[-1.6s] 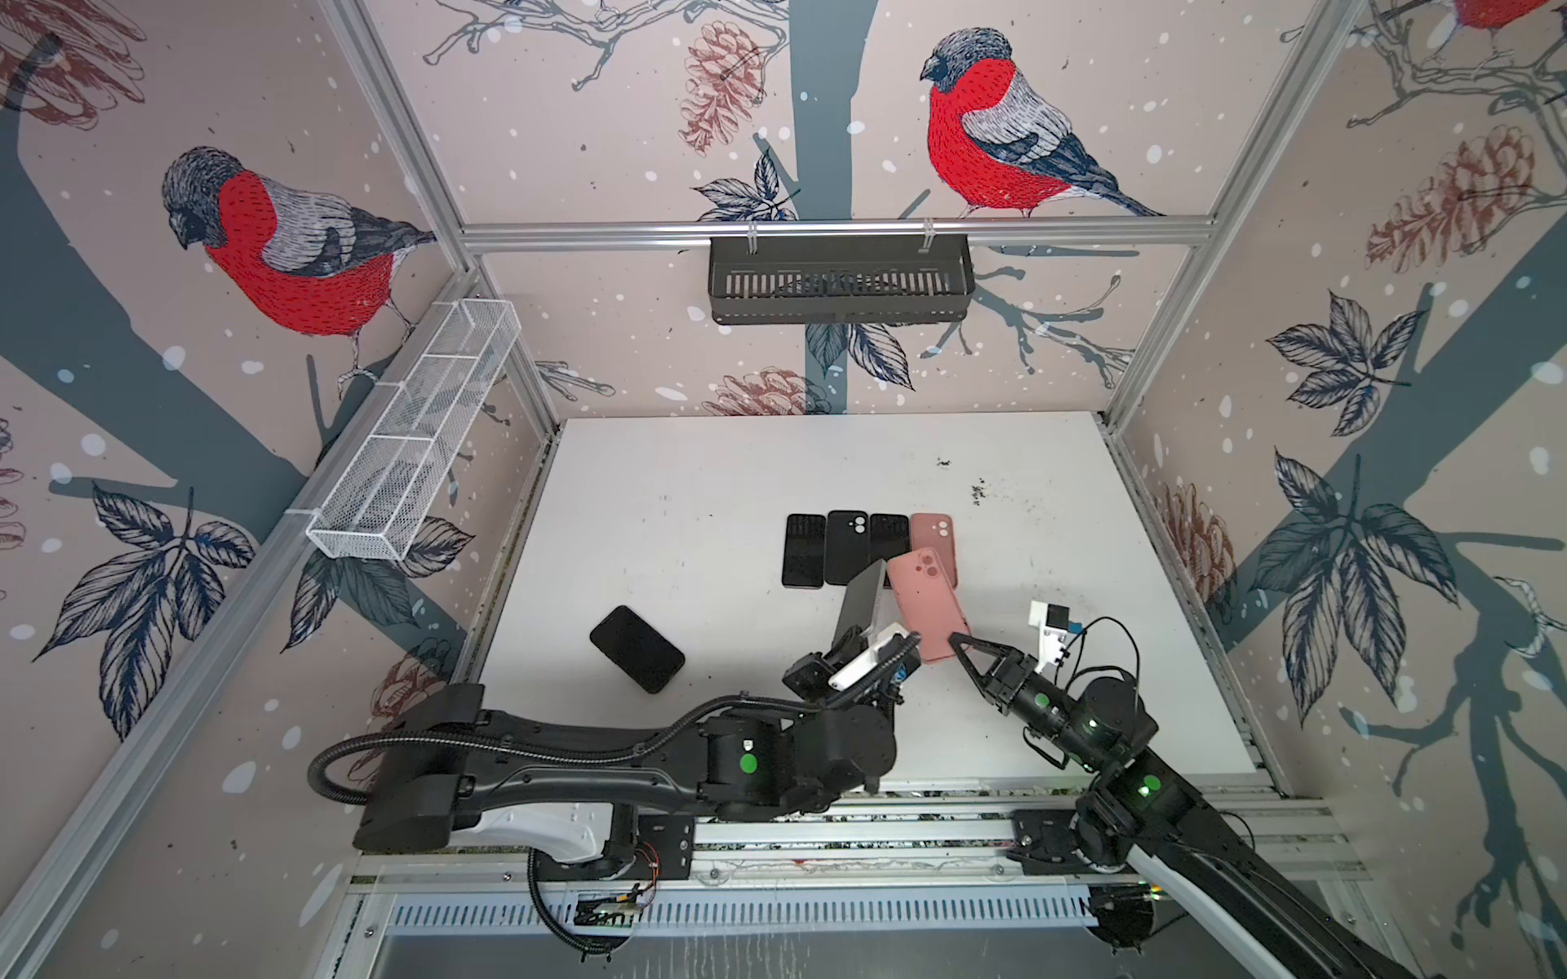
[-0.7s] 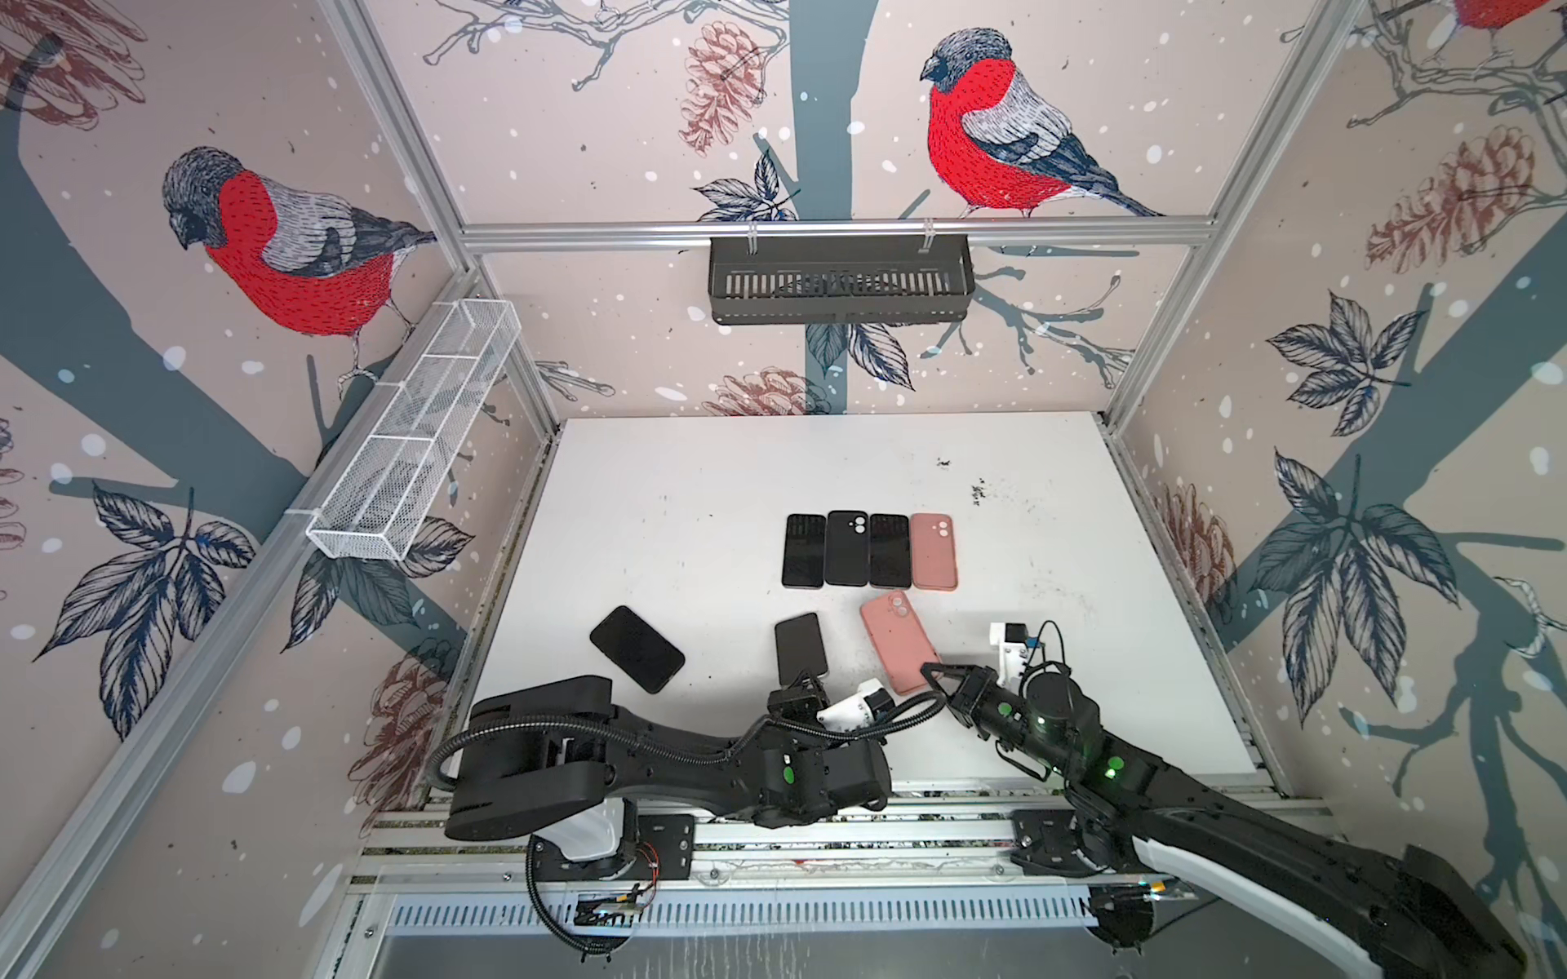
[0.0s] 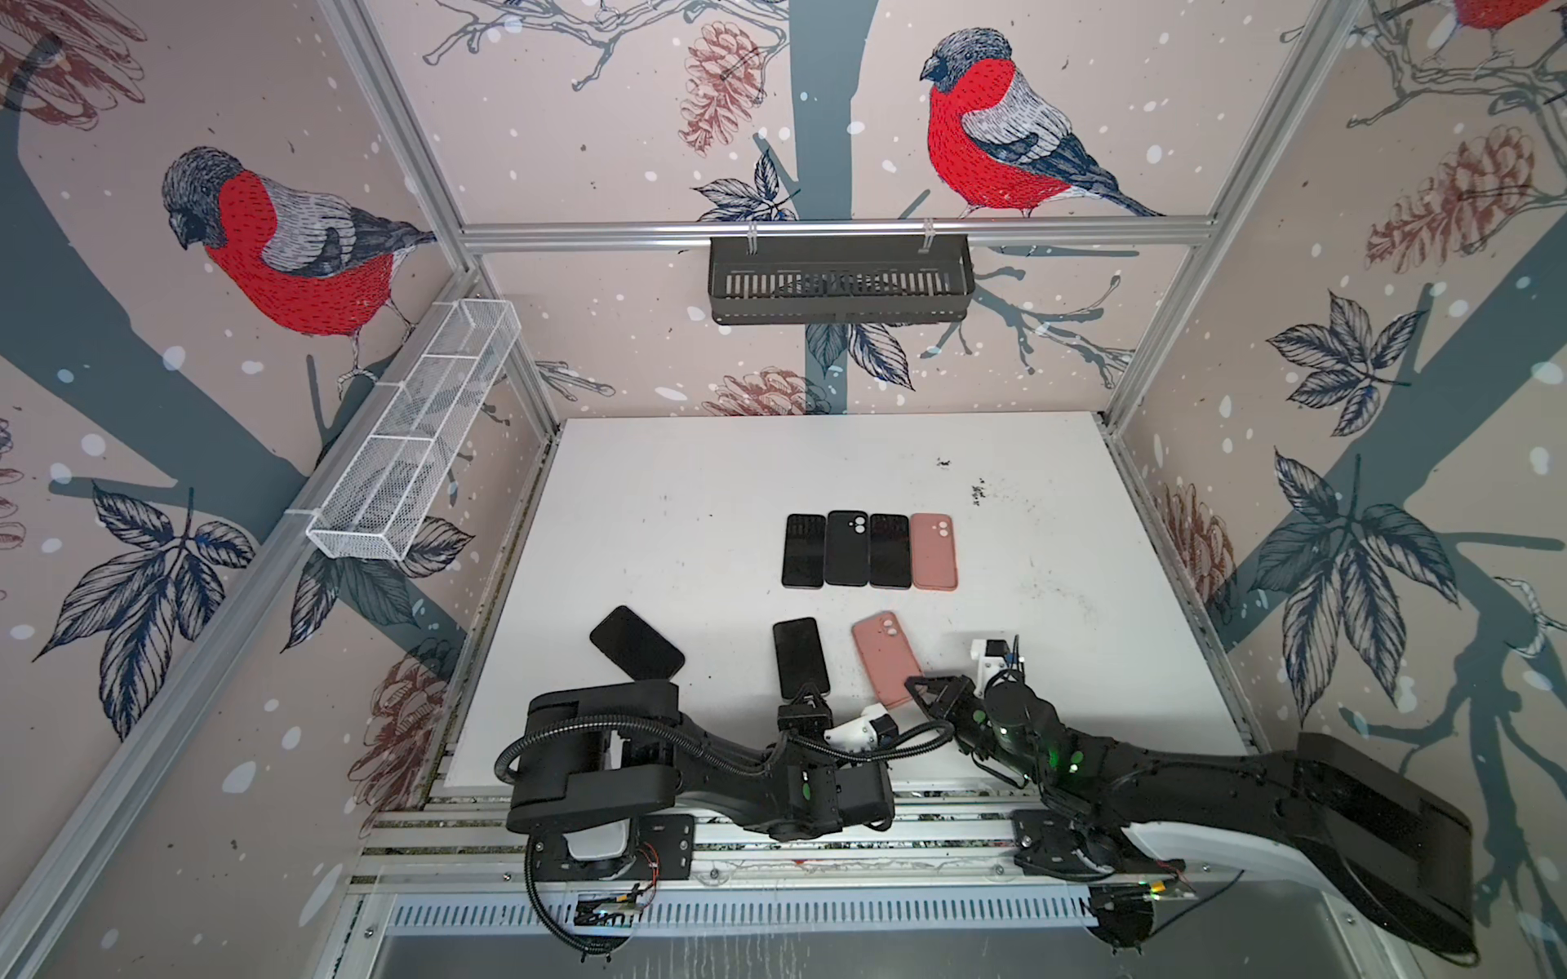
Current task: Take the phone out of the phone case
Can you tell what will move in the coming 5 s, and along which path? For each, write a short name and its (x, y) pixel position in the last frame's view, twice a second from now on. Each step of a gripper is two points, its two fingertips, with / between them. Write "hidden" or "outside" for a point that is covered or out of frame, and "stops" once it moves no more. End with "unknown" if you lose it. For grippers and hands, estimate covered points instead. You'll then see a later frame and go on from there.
pink phone case: (886, 658) (883, 663) (880, 668) (877, 673) (870, 673) (863, 673) (856, 672) (853, 665) stops
left gripper: (803, 693)/(803, 705) (798, 693)/(806, 703) (793, 693)/(808, 702) (788, 693)/(810, 700) (792, 687)/(817, 692) (795, 682)/(823, 684) (800, 675)/(829, 675) (809, 659)/(836, 659) (773, 645)/(799, 646) (727, 632)/(751, 634) (653, 627)/(683, 618)
right gripper: (906, 678)/(911, 690) (902, 680)/(912, 698) (898, 681)/(912, 707) (894, 683)/(913, 715) (888, 678)/(903, 711) (883, 672)/(892, 708) (878, 667)/(884, 704) (875, 664)/(882, 701) (863, 658)/(877, 697) (850, 652)/(870, 693) (847, 657)/(875, 702)

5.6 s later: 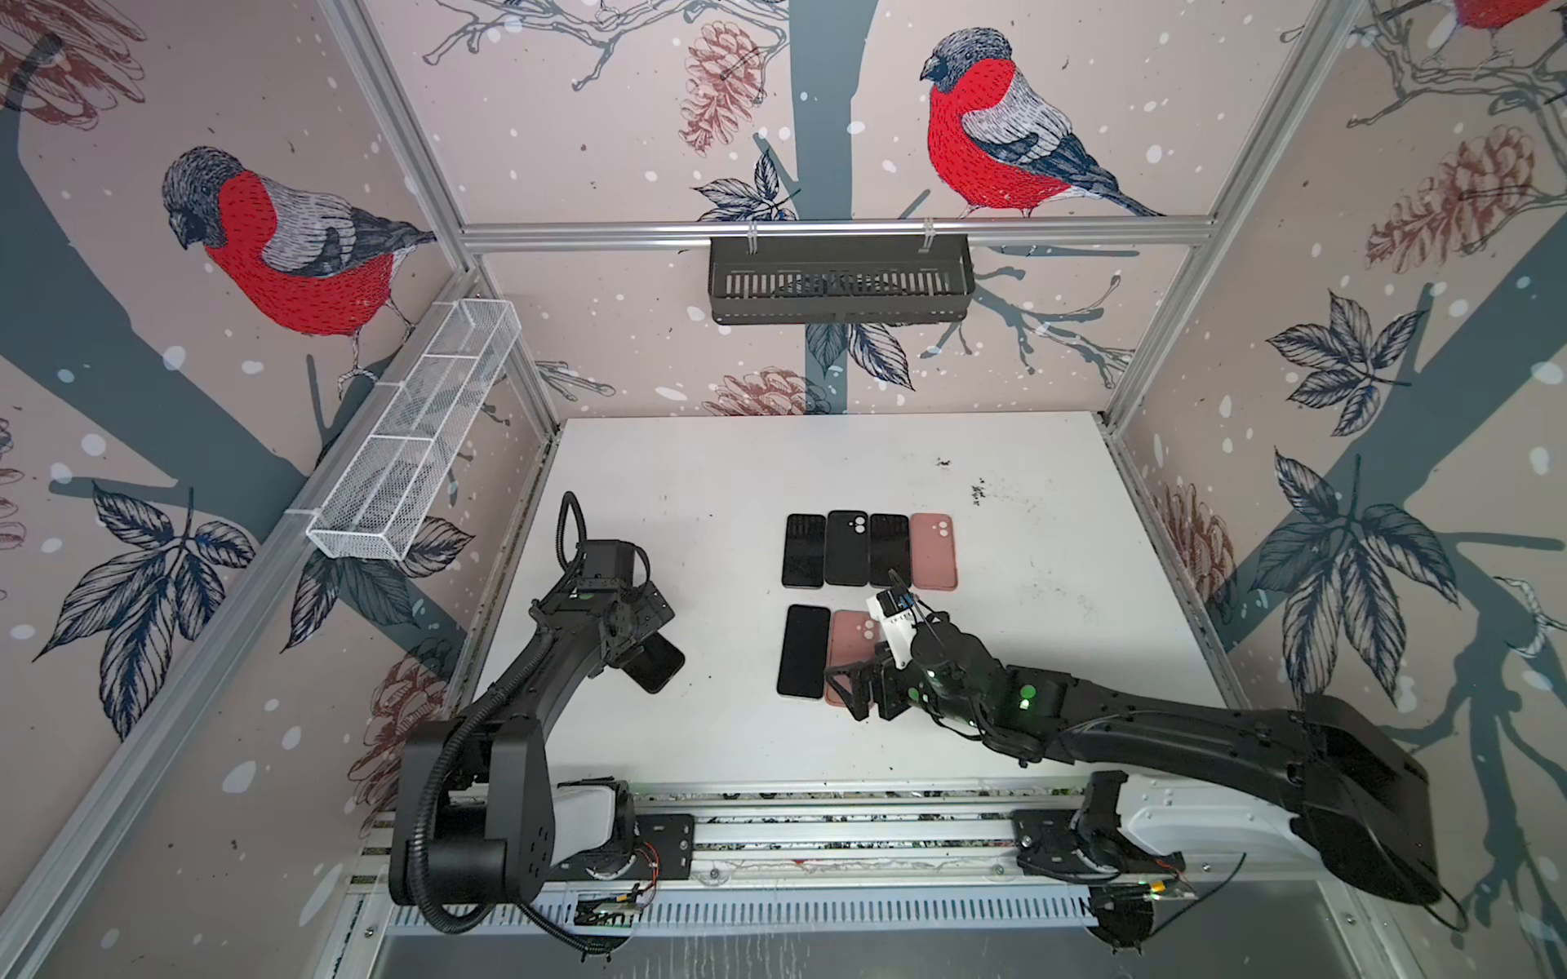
black smartphone: (637, 649) (637, 649) (639, 649) (642, 649) (642, 651) (681, 649) (711, 653) (734, 647) (767, 630) (895, 570) (904, 572)
black phone case: (637, 649) (637, 649) (639, 649) (642, 649) (642, 651) (681, 649) (711, 653) (734, 647) (767, 630) (895, 570) (904, 572)
left gripper: (624, 641)/(666, 609) (612, 651)/(663, 609) (606, 647)/(657, 607) (600, 644)/(651, 605) (605, 639)/(651, 607) (654, 622)/(673, 602) (684, 622)/(704, 604) (712, 616)/(730, 600) (749, 598)/(766, 575) (805, 614)/(828, 583) (835, 640)/(870, 611)
right gripper: (828, 671)/(857, 717) (810, 680)/(845, 724) (802, 682)/(836, 726) (793, 683)/(828, 727) (769, 688)/(806, 727) (742, 695)/(779, 729) (732, 687)/(764, 717) (742, 674)/(763, 704) (774, 657)/(788, 686) (890, 599)/(898, 618) (909, 595)/(916, 614)

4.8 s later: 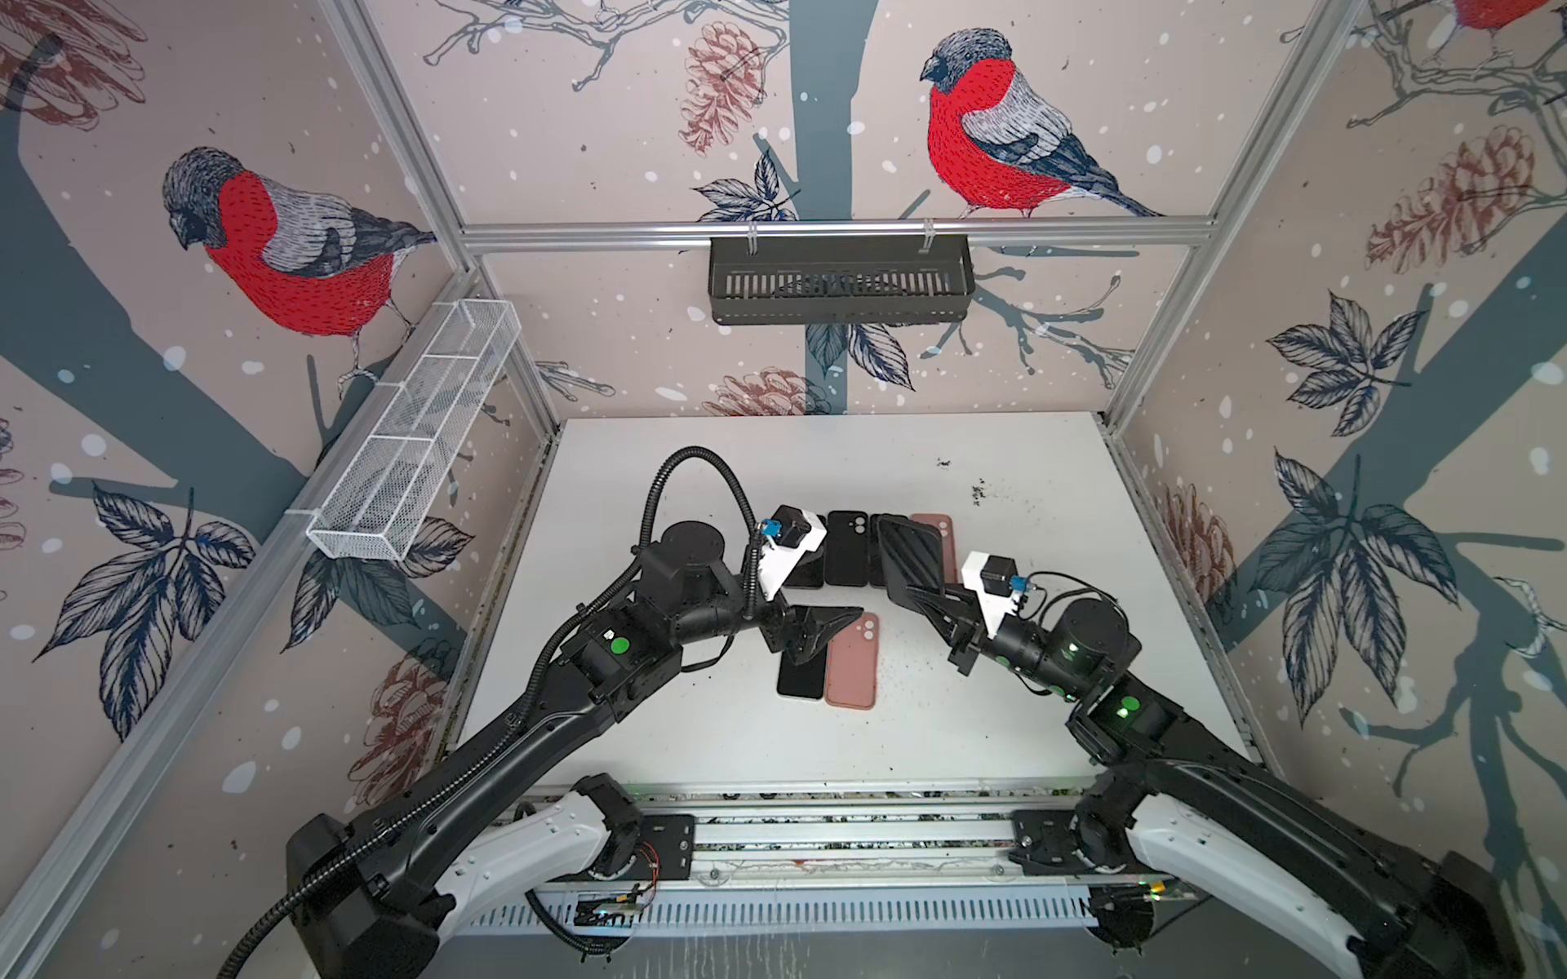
black smartphone: (908, 563) (898, 586) (888, 610) (879, 597) (864, 559) (835, 529) (831, 531) (836, 538) stops
black phone case: (908, 563) (898, 586) (888, 610) (879, 597) (864, 559) (835, 529) (831, 531) (836, 538) stops
left gripper: (825, 644)/(864, 612) (850, 635)/(878, 611) (874, 625)/(891, 610) (868, 598)/(880, 583) (834, 559)/(845, 542) (788, 541)/(792, 524) (782, 546)/(785, 529) (785, 553)/(788, 536) stops
right gripper: (911, 587)/(921, 607) (907, 606)/(909, 623) (903, 624)/(898, 640) (921, 598)/(902, 629) (951, 551)/(921, 597) (945, 562)/(932, 580) (913, 578)/(907, 590) (896, 574)/(891, 586) (890, 572)/(885, 584) stops

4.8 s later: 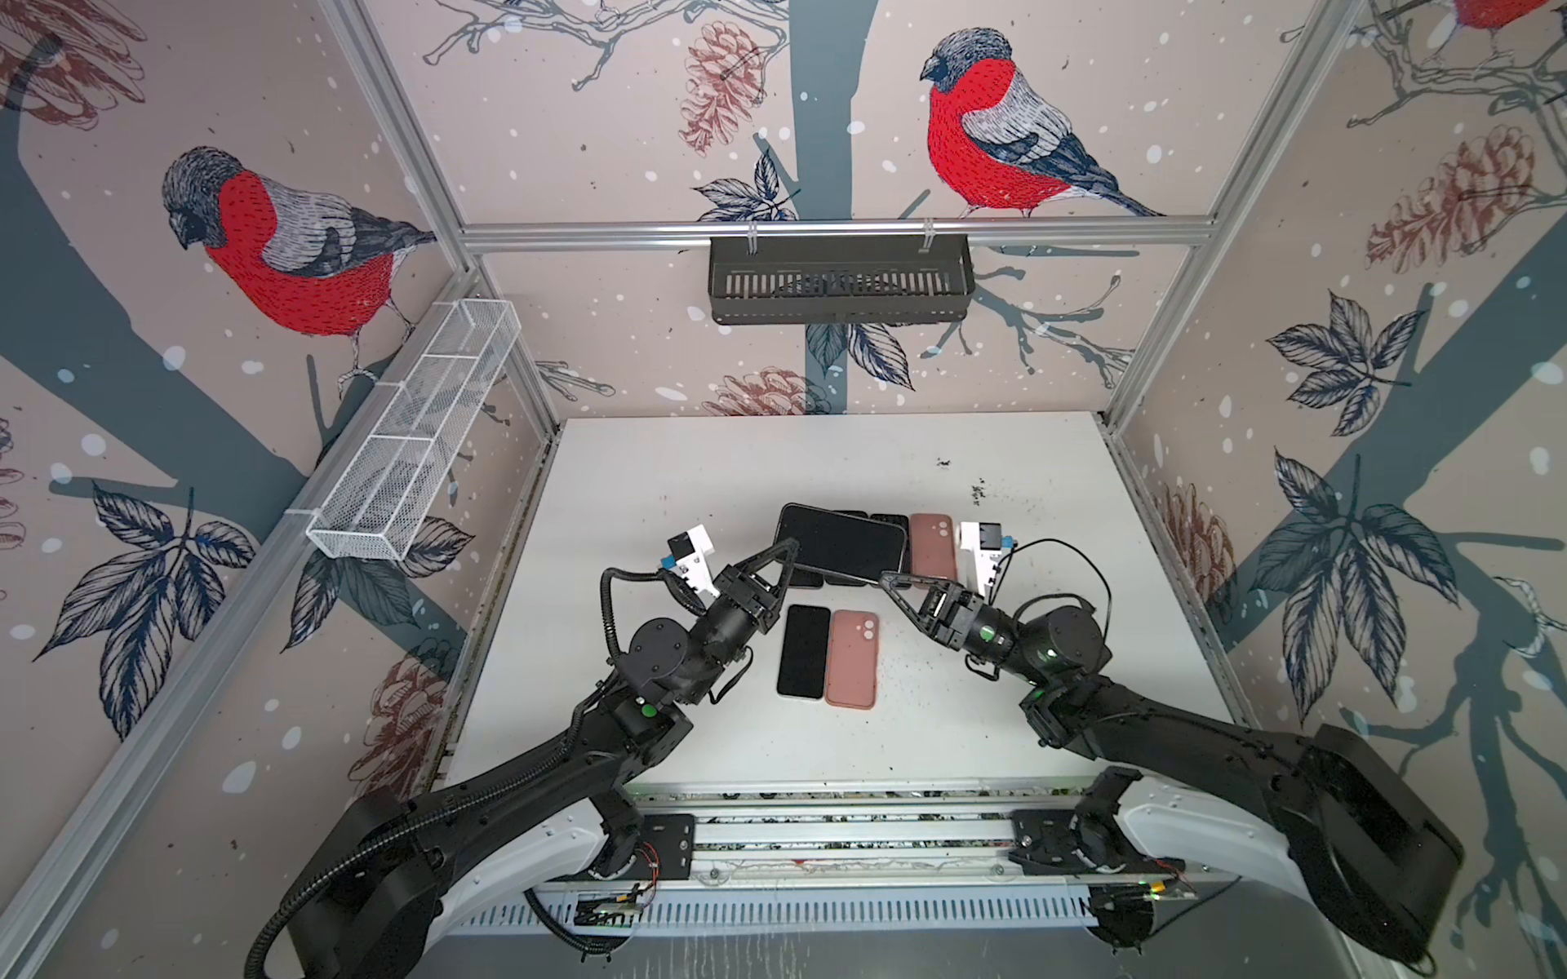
black smartphone: (840, 543) (848, 549) (858, 541) (852, 539) (849, 570) (847, 609) (849, 616) stops
black phone case: (840, 543) (848, 549) (858, 541) (852, 539) (849, 570) (847, 609) (849, 616) stops
left gripper: (791, 558)/(793, 541) (797, 552)/(799, 535) (809, 536)/(813, 518) (811, 529)/(819, 510) (832, 550)/(843, 534) (832, 590)/(847, 576) (834, 595)/(849, 583) stops
right gripper: (886, 573)/(881, 583) (883, 590)/(876, 600) (910, 585)/(887, 602) (941, 570)/(908, 607) (917, 586)/(892, 638) (881, 624)/(876, 673) (876, 635)/(870, 670) (875, 646)/(868, 666) stops

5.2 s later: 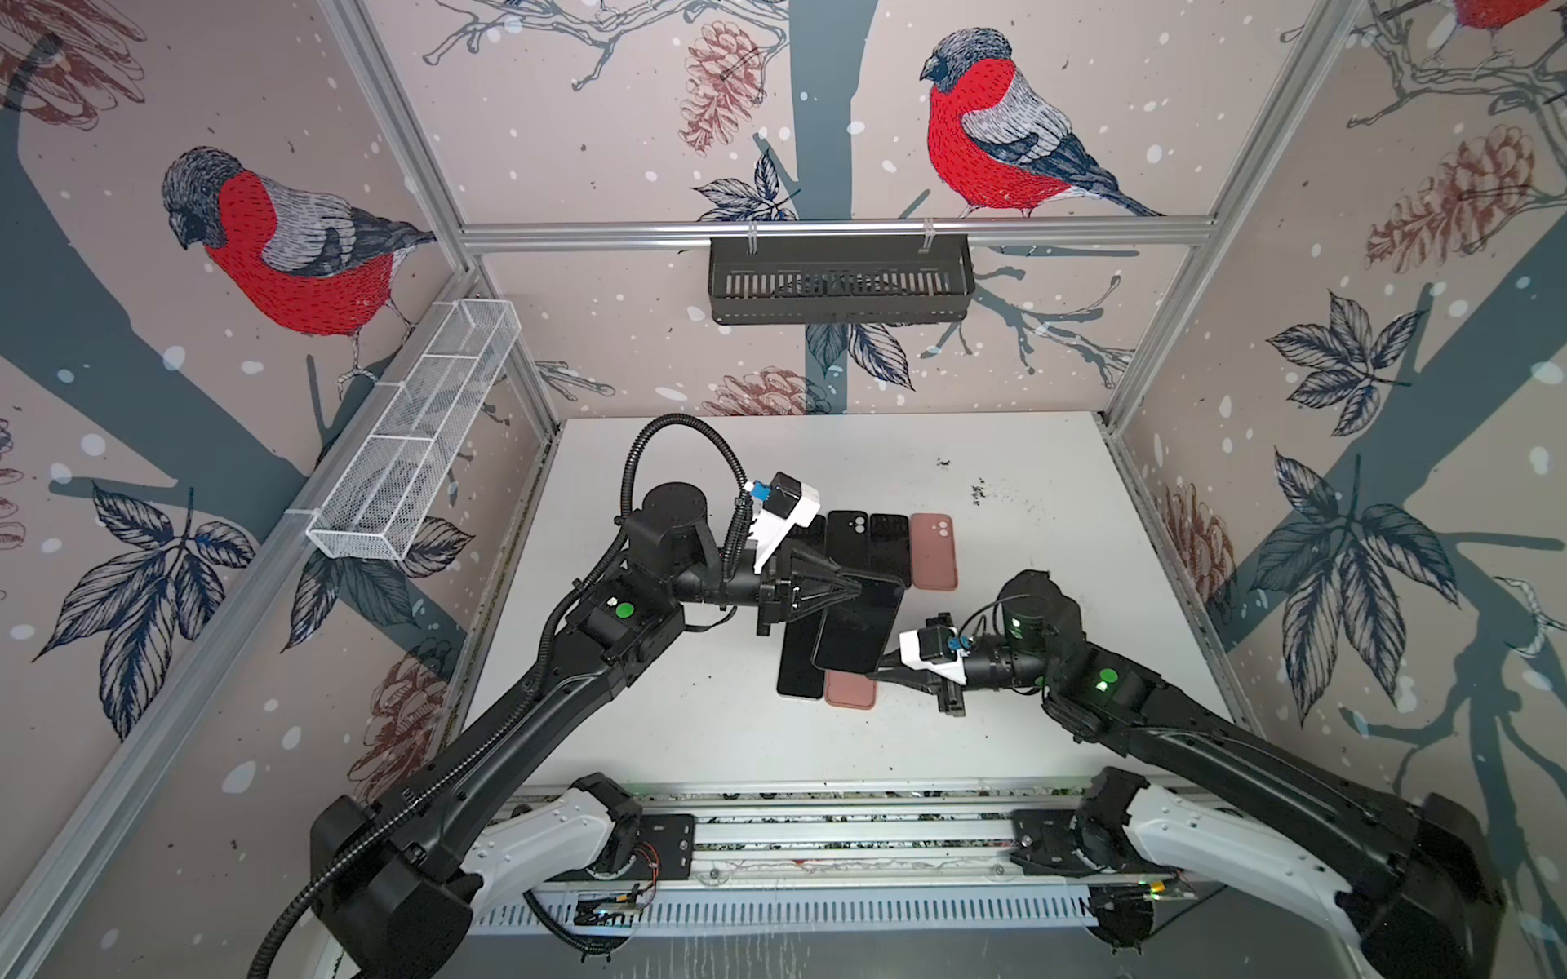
black smartphone: (859, 624) (854, 600) (848, 575) (845, 558) (845, 555) (847, 556) (851, 552) (859, 560) (863, 571) (869, 587) (890, 601)
black phone case: (859, 624) (854, 600) (848, 575) (845, 558) (845, 555) (847, 556) (851, 552) (859, 560) (863, 571) (869, 587) (890, 601)
left gripper: (847, 597)/(862, 587) (830, 570)/(844, 557) (814, 544)/(826, 527) (804, 532)/(813, 513) (801, 530)/(810, 511) (802, 531)/(812, 512) (807, 529)/(817, 510) (816, 537)/(826, 517) (823, 545)/(833, 527) (831, 554)/(844, 536) (864, 587)/(872, 565)
right gripper: (884, 656)/(874, 673) (913, 625)/(896, 647) (942, 594)/(919, 622) (931, 586)/(917, 604) (907, 599)/(901, 614) (897, 602)/(892, 617) (896, 598)/(891, 611) (901, 592)/(899, 609) (904, 594)/(906, 614) (908, 600)/(914, 624) (928, 607)/(931, 631)

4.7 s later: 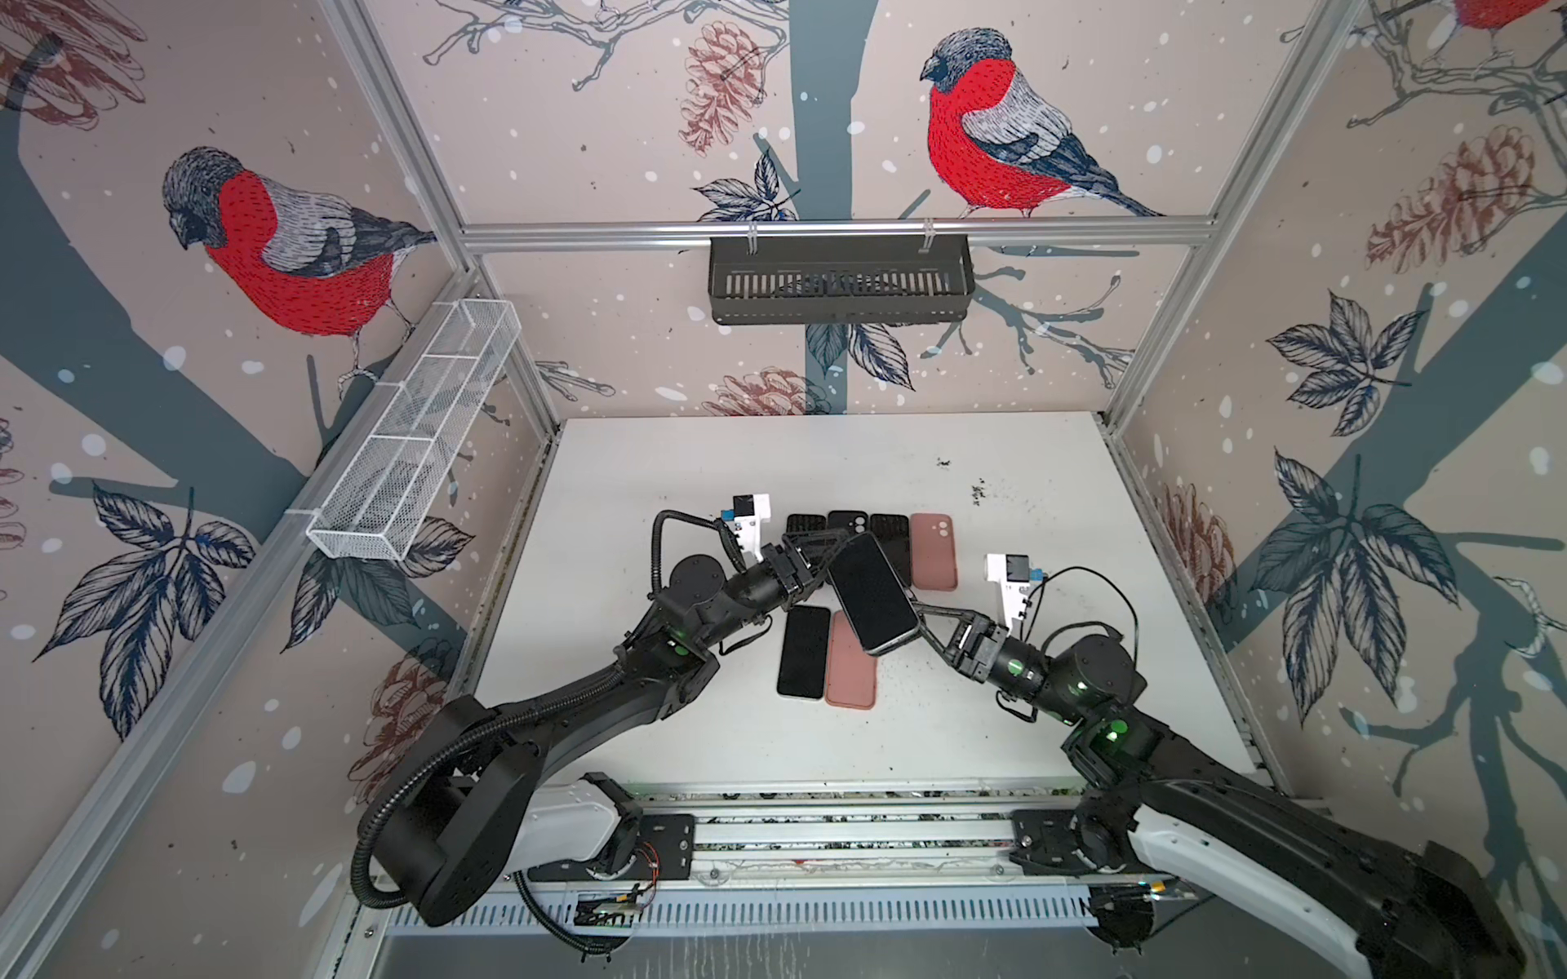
black smartphone: (872, 595) (902, 606) (933, 617) (938, 634) (940, 634) (943, 636) (939, 638) (929, 635) (921, 639) (914, 653) (907, 667)
black phone case: (872, 595) (902, 606) (933, 617) (938, 634) (940, 634) (943, 636) (942, 637) (944, 631) (952, 627) stops
left gripper: (835, 558)/(850, 538) (884, 606)/(888, 583) (933, 653)/(925, 627) (943, 649)/(935, 631) (948, 644)/(938, 627) (950, 644)/(938, 629) (938, 649)/(927, 634) (924, 660)/(916, 646) (916, 676)/(912, 661) (911, 689)/(909, 675) (906, 702)/(905, 689)
right gripper: (911, 602)/(918, 629) (939, 611)/(940, 633) (967, 619)/(962, 636) (972, 627)/(965, 641) (977, 629)/(970, 644) (982, 634)/(975, 649) (982, 636)/(975, 651) (983, 637)/(977, 652) (986, 639)/(984, 654) stops

